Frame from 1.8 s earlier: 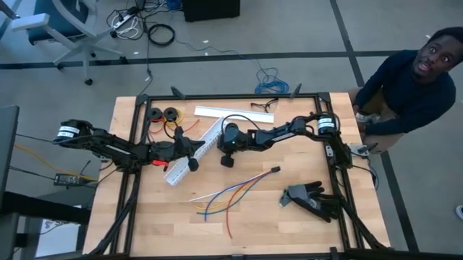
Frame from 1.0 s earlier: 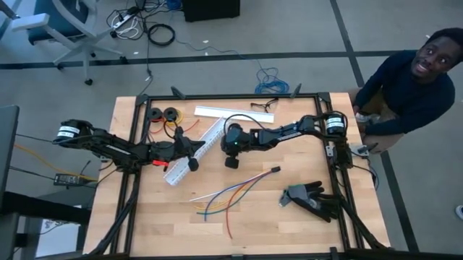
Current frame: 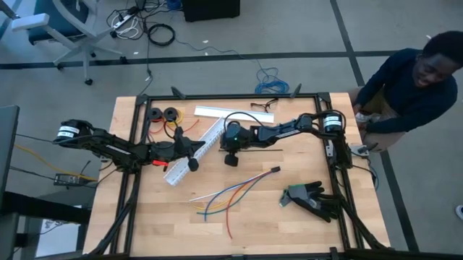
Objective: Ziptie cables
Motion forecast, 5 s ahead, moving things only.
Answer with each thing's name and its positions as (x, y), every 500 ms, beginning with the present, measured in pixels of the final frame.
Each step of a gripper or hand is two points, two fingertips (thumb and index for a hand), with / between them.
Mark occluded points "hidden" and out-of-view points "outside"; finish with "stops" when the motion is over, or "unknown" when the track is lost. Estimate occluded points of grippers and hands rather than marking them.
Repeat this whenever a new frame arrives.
hand on the left: (359, 110)/(354, 115) (359, 110)/(355, 115) (360, 110)/(355, 115) (360, 109)/(355, 115) (361, 109)/(356, 115) (384, 95)/(379, 100) outside outside outside outside outside
hand on the right: (358, 124)/(354, 126) (359, 124)/(355, 126) (359, 123)/(355, 126) (359, 122)/(355, 125) (360, 122)/(356, 125) (382, 105)/(377, 109) outside outside outside outside outside
robot's left gripper: (205, 142)/(205, 142) (205, 143)/(206, 143) (205, 143)/(206, 143) (205, 142)/(206, 143) (206, 142)/(206, 142) (210, 148)/(210, 148) (225, 143)/(225, 143) (224, 139)/(224, 143) (220, 147)/(220, 152) stops
robot's right gripper: (220, 147)/(220, 147) (221, 149)/(221, 148) (218, 151)/(219, 148) (220, 150)/(220, 150) (217, 146)/(217, 146) (250, 145)/(250, 145) (264, 160)/(264, 160) (262, 155)/(262, 155) stops

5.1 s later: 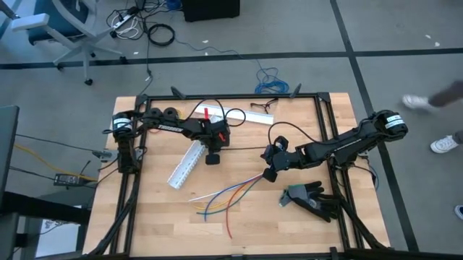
black zip tie: (250, 148) (250, 149) (250, 149) (250, 149) (250, 149) (250, 151) (250, 155) (250, 155) (250, 155) (250, 155) (238, 166)
robot's left gripper: (220, 148)/(220, 149) (219, 148)/(219, 148) (220, 151)/(220, 153) (219, 150)/(219, 154) (219, 153)/(219, 156) (220, 156)/(220, 156) (221, 166)/(221, 166) (219, 165)/(219, 165) (216, 163)/(216, 163) (217, 154)/(217, 154) (217, 156)/(217, 156)
robot's right gripper: (260, 156)/(260, 156) (260, 156)/(260, 156) (260, 156)/(260, 156) (260, 156)/(260, 156) (260, 156)/(260, 156) (260, 156)/(260, 156) (262, 158)/(262, 158) (264, 168)/(264, 168) (260, 170)/(260, 170) (266, 147)/(266, 147) (276, 149)/(276, 149)

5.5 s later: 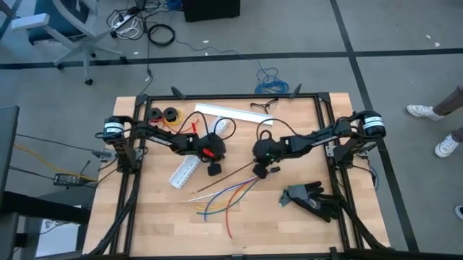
black zip tie: (223, 178) (219, 183) (217, 185) (217, 185) (216, 186) (216, 186) hidden hidden hidden hidden hidden
robot's left gripper: (225, 160)/(225, 160) (222, 159)/(222, 159) (203, 174)/(203, 174) (199, 204)/(199, 204) (202, 202)/(202, 202) (207, 186)/(207, 186) (211, 185)/(211, 185) (210, 187)/(210, 187) (212, 189)/(212, 189) stops
robot's right gripper: (254, 159)/(254, 159) (250, 157)/(250, 157) (246, 162)/(246, 162) (226, 167)/(226, 167) (219, 185)/(219, 185) (222, 206)/(222, 206) (216, 205)/(216, 204) (216, 208)/(215, 204) (216, 207)/(216, 202) (218, 202)/(218, 201) (220, 195)/(220, 195)

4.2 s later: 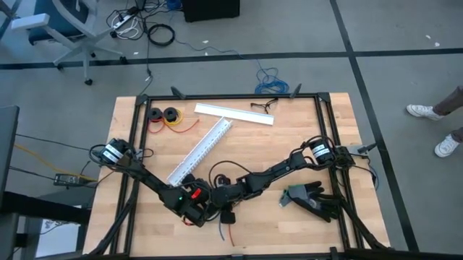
black zip tie: hidden hidden hidden hidden hidden (231, 183) (231, 183) (231, 183) (234, 182) (242, 174) (251, 165)
robot's left gripper: (212, 189)/(212, 189) (212, 189)/(212, 189) (212, 191)/(213, 192) (202, 193)/(202, 193) (199, 191)/(199, 191) stops
robot's right gripper: (217, 205)/(217, 201) (218, 201)/(218, 201) (221, 194)/(221, 194) (222, 186)/(222, 186) (235, 170)/(235, 170) (236, 174)/(236, 174) (218, 165)/(219, 161) (210, 160)/(213, 154) (217, 158)/(217, 157) (217, 157)/(217, 157) (237, 141)/(237, 141)

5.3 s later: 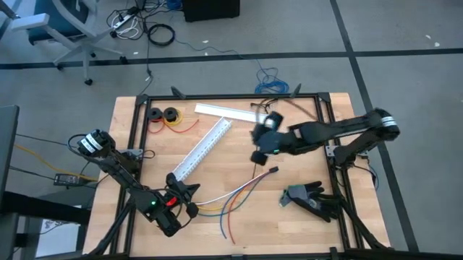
black zip tie: (255, 160) (262, 154) (243, 150) (244, 150) (245, 150) (245, 150) (245, 150) (243, 147) (259, 129) (261, 141) (253, 148)
robot's left gripper: (200, 184)/(200, 185) (216, 179)/(217, 180) (229, 157)/(229, 158) (225, 143)/(226, 144) (226, 148)/(226, 148) (226, 145)/(226, 145) (225, 142)/(225, 143) (225, 142)/(225, 143) (224, 139)/(225, 139) (236, 134)/(237, 137) (241, 135)/(241, 138)
robot's right gripper: (252, 133)/(252, 133) (275, 150)/(275, 150) (261, 154)/(261, 154) (243, 141)/(243, 141) (231, 132)/(232, 130) (226, 138)/(227, 134) (227, 138)/(227, 135) (227, 139)/(227, 139) (244, 121)/(244, 121) (244, 136)/(244, 136) (244, 137)/(244, 137)

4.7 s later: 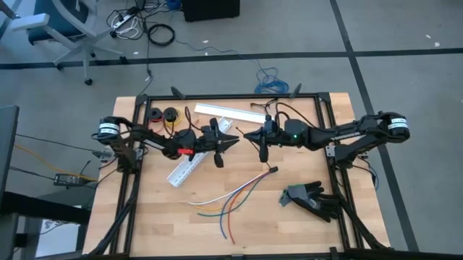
black zip tie: (254, 147) (253, 148) (251, 148) (251, 148) (250, 148) (246, 151) (241, 155) (240, 155) (239, 156) (239, 156) (241, 151)
robot's left gripper: (239, 137)/(239, 139) (243, 133)/(243, 136) (243, 131)/(243, 133) (241, 127)/(242, 130) (241, 128)/(241, 128) (241, 125)/(241, 125) (238, 126)/(238, 126) (238, 127)/(238, 127) stops
robot's right gripper: (244, 135)/(244, 135) (243, 138)/(243, 138) (242, 135)/(242, 135) (242, 136)/(242, 136) (242, 136)/(242, 136) (244, 140)/(245, 135) (249, 150)/(249, 145) (242, 153)/(242, 149) (243, 173)/(241, 170) (243, 181)/(240, 179) (240, 175)/(240, 175)

